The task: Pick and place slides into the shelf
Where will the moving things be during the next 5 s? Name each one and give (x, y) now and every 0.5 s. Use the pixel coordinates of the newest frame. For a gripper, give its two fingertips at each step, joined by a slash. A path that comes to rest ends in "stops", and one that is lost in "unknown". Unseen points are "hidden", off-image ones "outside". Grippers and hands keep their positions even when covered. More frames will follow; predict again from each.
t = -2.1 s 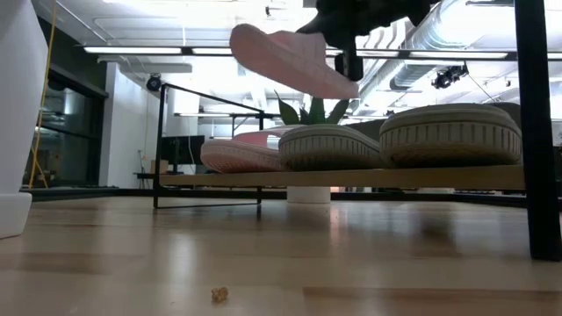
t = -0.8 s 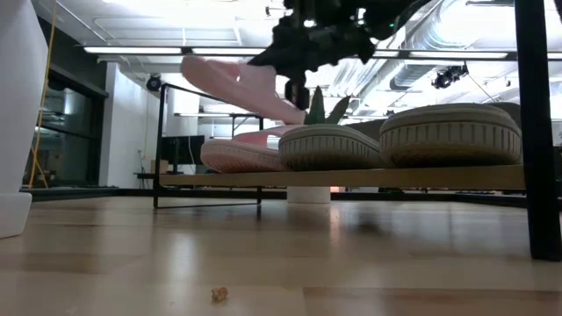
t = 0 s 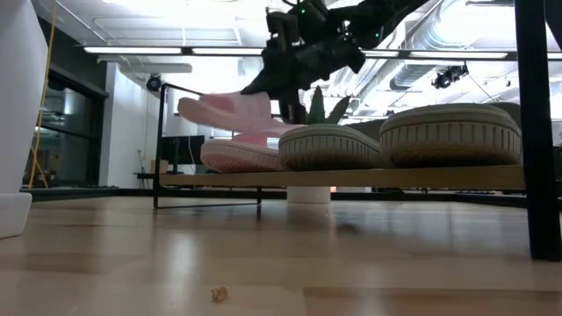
pink slide sandal: (237, 115) (226, 128) (221, 138) (220, 141) (220, 141) (220, 143) (220, 147) (214, 152) (209, 156) stops
robot's right gripper: (244, 94)/(244, 94) (236, 105)/(236, 105) (233, 117)/(233, 117) (234, 118)/(234, 119) (234, 120)/(234, 121) (233, 118)/(235, 123) (231, 115)/(236, 127) (228, 125)/(232, 137) (226, 132)/(231, 143) (240, 128)/(245, 137) (272, 57)/(275, 69)

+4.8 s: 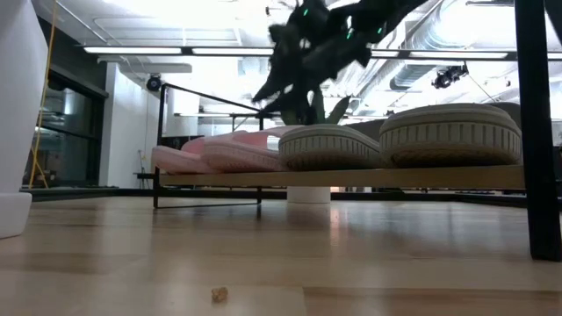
robot's left gripper: outside outside outside outside outside outside (143, 20)/(143, 20) (139, 42)/(139, 42) (141, 69)/(141, 69) (139, 76)/(139, 76) (137, 75)/(137, 75)
robot's right gripper: (254, 105)/(259, 115) outside/(325, 3) outside outside outside (404, 26)/(404, 26) (405, 41)/(405, 41) (412, 55)/(412, 55) (410, 62)/(410, 62) (416, 96)/(416, 96) (440, 141)/(440, 141)

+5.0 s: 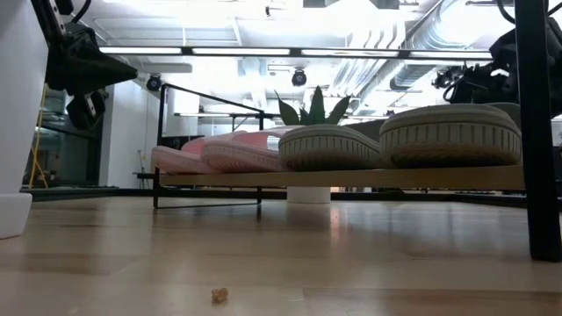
robot's left gripper: (137, 75)/(137, 75) (141, 61)/(141, 61) (139, 55)/(139, 54) (139, 73)/(139, 73) stops
robot's right gripper: (440, 141)/(440, 141) (447, 143)/(447, 143) (447, 142)/(447, 142) (451, 139)/(451, 139) (427, 114)/(427, 114) (426, 86)/(426, 86) (430, 96)/(430, 96) (430, 99)/(430, 99) stops

